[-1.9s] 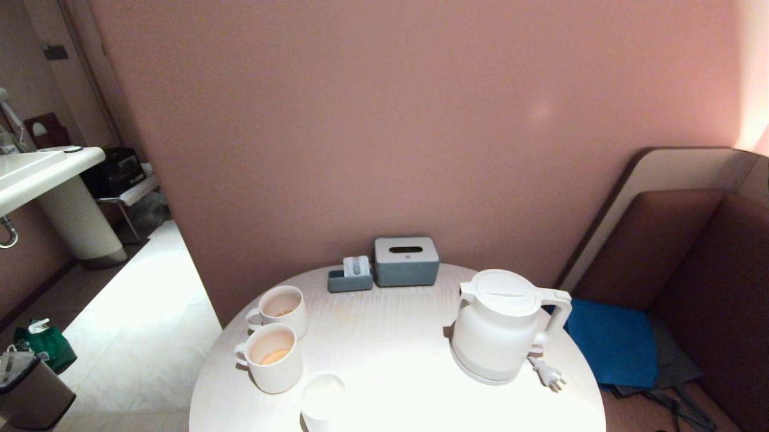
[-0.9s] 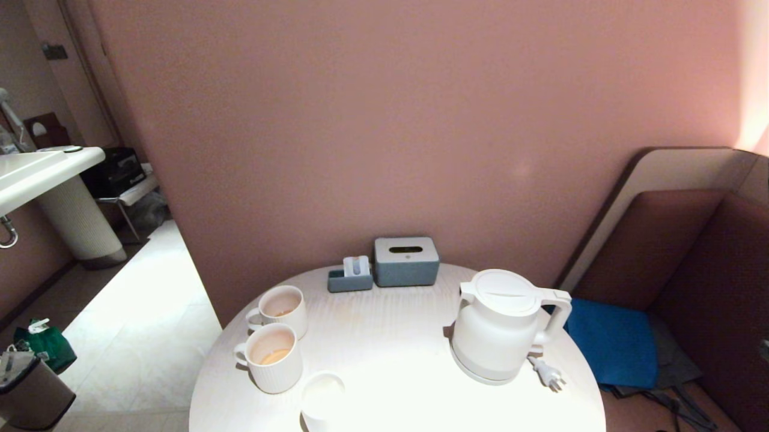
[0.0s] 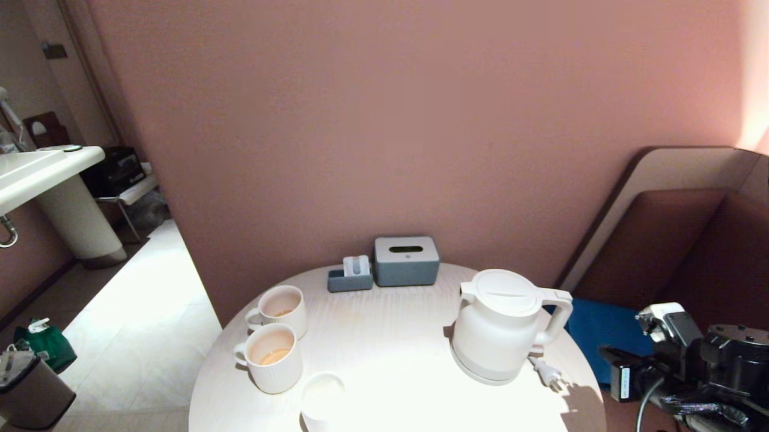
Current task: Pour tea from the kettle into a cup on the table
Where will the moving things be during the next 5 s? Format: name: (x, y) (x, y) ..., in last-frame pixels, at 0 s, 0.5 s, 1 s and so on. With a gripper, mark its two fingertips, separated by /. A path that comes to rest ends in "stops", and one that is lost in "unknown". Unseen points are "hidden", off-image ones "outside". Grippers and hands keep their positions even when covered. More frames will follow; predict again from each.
robot's right gripper: (604, 344)/(605, 344) (580, 348)/(582, 348) (579, 343)/(580, 343) (577, 337)/(578, 337) (573, 327)/(574, 327) (571, 329)/(572, 328) (570, 320)/(571, 320) (569, 320)/(571, 320) (571, 346)/(573, 346) (574, 337)/(576, 337) (564, 333)/(586, 331)

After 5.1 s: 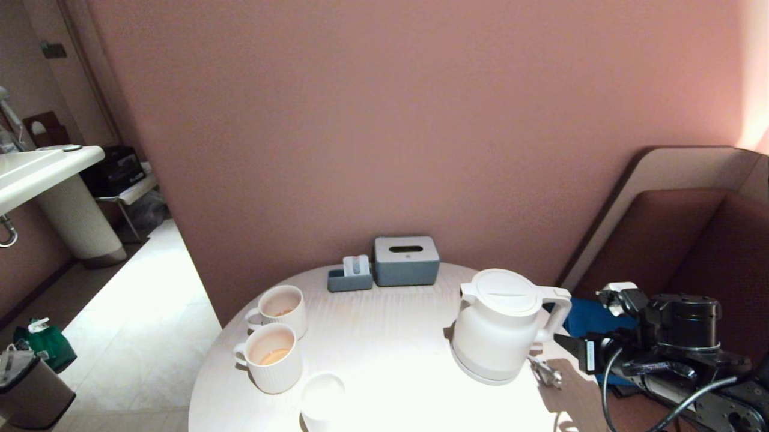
white electric kettle: (502, 323) (502, 323) (502, 323) (502, 323) (503, 322) (503, 321) (505, 319) (509, 317) (513, 315) (516, 312) (519, 306)
robot's right gripper: (559, 331)/(588, 329) (549, 320)/(592, 319) (539, 311)/(587, 310) (533, 301)/(580, 299) (527, 294)/(573, 291) (539, 296)/(560, 295) (547, 296)/(554, 296) (549, 286)/(557, 285) (551, 279)/(560, 278) (554, 275)/(564, 275) (558, 267)/(567, 267)

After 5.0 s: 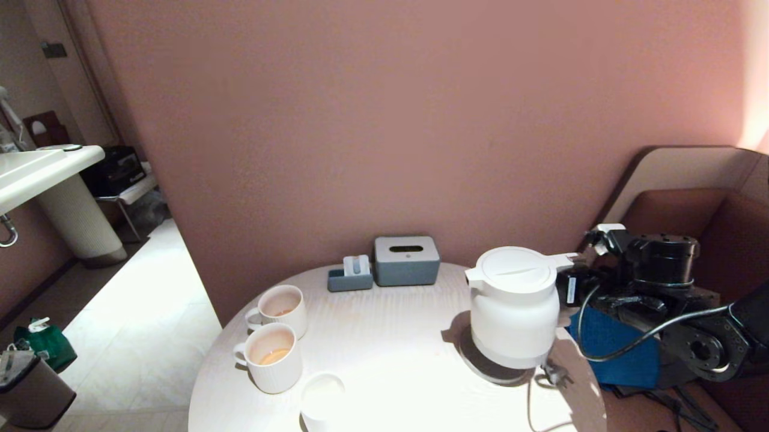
white electric kettle: (519, 306) (499, 309) (463, 322) (434, 353) (415, 371) (401, 375) (398, 375) (399, 369) (401, 359) (402, 351) (400, 344)
robot's right gripper: (558, 267)/(567, 267) (538, 260)/(548, 259) (501, 258)/(512, 256) (471, 287)/(482, 283) (454, 306)/(465, 301) (438, 310)/(449, 305) (435, 312)/(446, 306) (434, 298)/(444, 291) (431, 285)/(441, 278) (429, 275)/(439, 268) (423, 266)/(432, 258)

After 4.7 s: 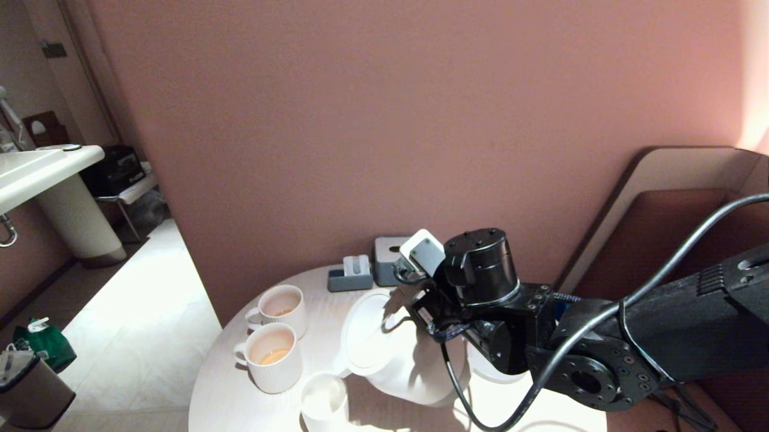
white electric kettle: (401, 347) (398, 342) (396, 343) (394, 344) (390, 347) (393, 345) (390, 343) (390, 341) (389, 339) (386, 336) (384, 334)
robot's right gripper: (428, 272)/(438, 265) (421, 266)/(430, 258) (422, 263)/(431, 254) (416, 267)/(425, 258) (409, 272)/(418, 262) (406, 273)/(414, 263) (404, 270)/(410, 261) (401, 267)/(407, 257) (400, 266)/(405, 257) (395, 260)/(400, 251) (395, 258)/(400, 249)

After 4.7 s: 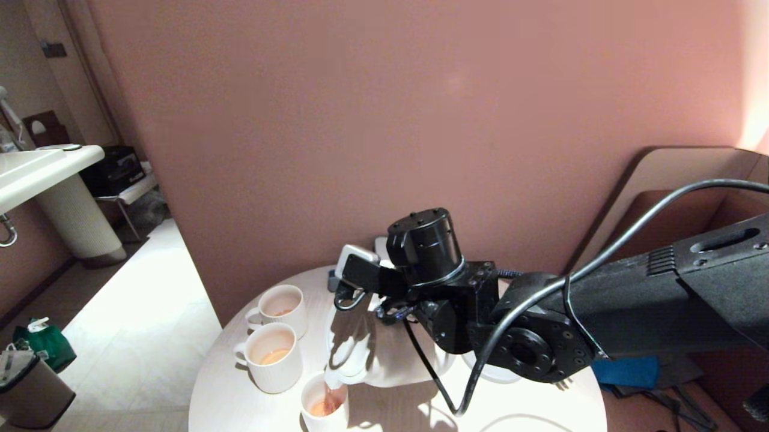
white electric kettle: (384, 334) (384, 334) (384, 334) (383, 336) (388, 343) (418, 340) (466, 316) (496, 307) (505, 313) (510, 319) (509, 321)
robot's right gripper: (395, 259)/(399, 249) (395, 258)/(400, 249) (396, 258)/(401, 249) (398, 262)/(403, 253) (405, 279)/(412, 272) (468, 278)/(477, 274) (523, 266)/(533, 265) (543, 273)/(553, 273) (548, 289)/(558, 290) (563, 303)/(571, 304) (558, 307)/(567, 307)

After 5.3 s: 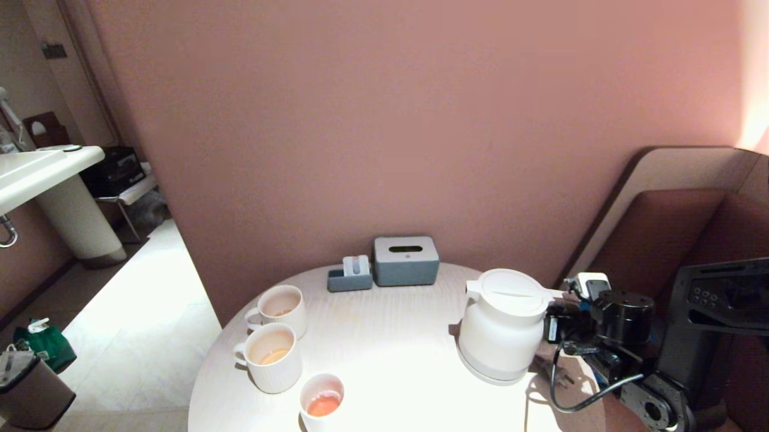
robot's right gripper: (551, 304)/(559, 304) (543, 308)/(572, 309) (548, 325)/(594, 324) (572, 326)/(632, 325) (666, 328)/(709, 327) outside outside outside outside stops

